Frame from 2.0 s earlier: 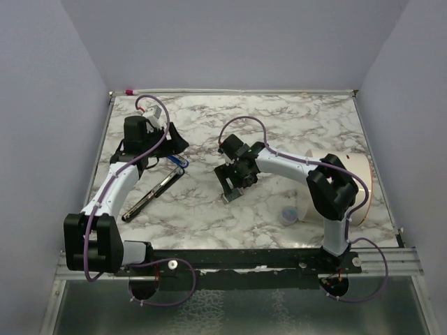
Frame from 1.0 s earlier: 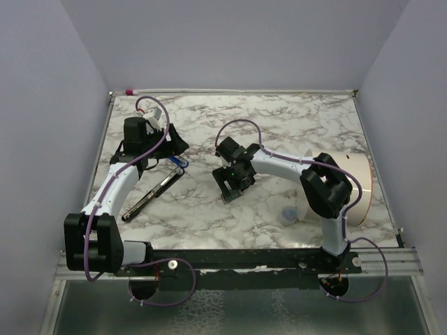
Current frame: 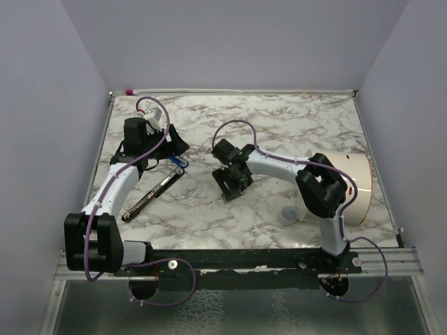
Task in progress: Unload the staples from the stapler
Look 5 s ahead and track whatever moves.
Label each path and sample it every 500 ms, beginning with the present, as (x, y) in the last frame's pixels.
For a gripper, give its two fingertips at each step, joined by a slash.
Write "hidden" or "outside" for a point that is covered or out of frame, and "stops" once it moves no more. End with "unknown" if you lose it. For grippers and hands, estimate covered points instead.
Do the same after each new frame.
robot's right gripper: (227, 198)/(241, 190) (227, 197)/(241, 190) (229, 195)/(241, 189) (228, 195)/(241, 189) (229, 195)/(241, 190) (229, 195)/(241, 189) (228, 194)/(242, 188) (231, 184)/(242, 180) (234, 189)/(240, 187) stops

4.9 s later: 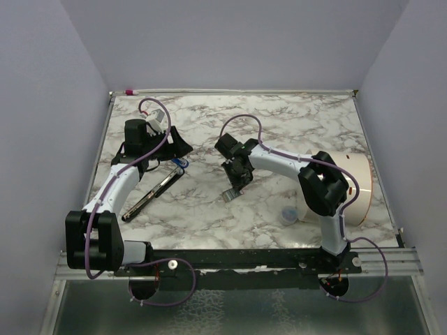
robot's right gripper: (235, 190)/(239, 189) (231, 192)/(234, 191) (227, 194)/(229, 193) stops

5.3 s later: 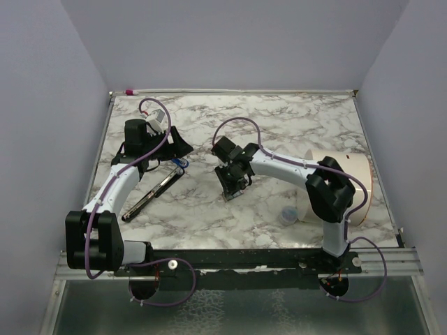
red and white staple box sleeve: hidden hidden hidden hidden hidden hidden (253, 156) (234, 164) (216, 179) (207, 202) (207, 202)
robot's left gripper: (178, 150)/(192, 148) (178, 150)/(192, 148) (178, 151)/(192, 148) (178, 151)/(192, 148) (183, 172)/(197, 167) (184, 167)/(199, 165) (181, 165)/(198, 164) (179, 165)/(196, 165) (159, 152)/(180, 150) (152, 156)/(174, 152) (165, 170)/(184, 165)
robot's right gripper: (227, 196)/(231, 194) (227, 197)/(230, 196) (227, 199)/(230, 198) (227, 194)/(231, 192) (239, 182)/(249, 179) (244, 148)/(264, 144) (246, 155)/(264, 152) (249, 158)/(257, 156) (206, 185)/(211, 178) (204, 205)/(211, 191) (227, 172)/(240, 165)

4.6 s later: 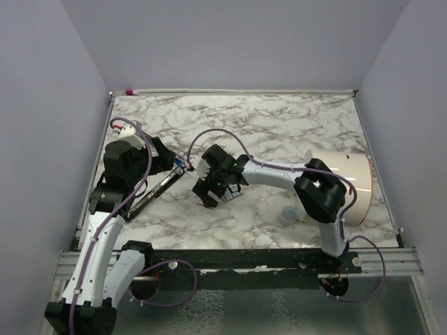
robot's left gripper: (153, 157)/(174, 153) (171, 176)/(189, 170) (185, 186)/(200, 180) (195, 190)/(209, 185) (191, 172)/(207, 169) (183, 169)/(201, 168) (183, 169)/(201, 168) (183, 169)/(201, 168) (184, 170)/(202, 169) (190, 195)/(203, 190) (192, 197)/(203, 192)
robot's right gripper: (206, 205)/(214, 188) (224, 174)/(237, 168) (221, 183)/(228, 180) (229, 192)/(239, 188) (223, 187)/(245, 186) (219, 194)/(244, 195) (221, 193)/(246, 193) (222, 195)/(246, 195) (224, 196)/(246, 196) (225, 197)/(244, 196) (226, 197)/(242, 196)

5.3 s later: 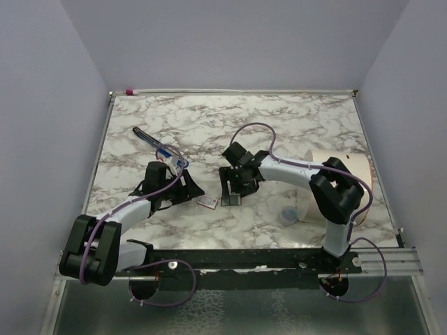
robot's left gripper: (192, 197)/(204, 192) (197, 195)/(206, 192) (199, 201)/(208, 197) (182, 190)/(195, 184) (147, 185)/(164, 169) (145, 187)/(162, 171) (151, 186)/(168, 172) (180, 196)/(192, 188) (194, 201)/(202, 197) stops
robot's right gripper: (223, 198)/(241, 196) (221, 201)/(240, 198) (220, 202)/(237, 198) (208, 206)/(223, 189) (205, 219)/(213, 196) (209, 216)/(216, 192) (212, 209)/(221, 186) (221, 194)/(237, 179) (235, 202)/(246, 199) (233, 201)/(241, 201) (228, 204)/(236, 203)

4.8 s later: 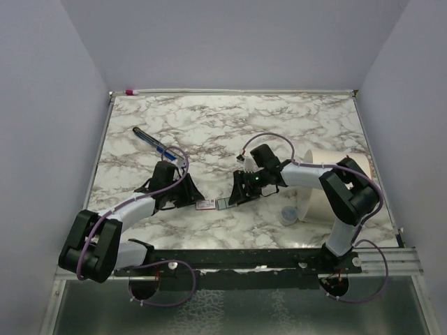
grey tray of staples: (227, 203) (227, 203) (226, 203) (226, 203) (226, 203) (225, 204) (219, 204) (219, 204) (215, 204) (212, 204) (208, 202)
robot's right gripper: (229, 203)/(237, 203) (228, 204)/(237, 203) (217, 202)/(225, 182) (225, 210)/(221, 186) (224, 212)/(221, 195) (223, 208)/(221, 196) (220, 209)/(218, 200) stops

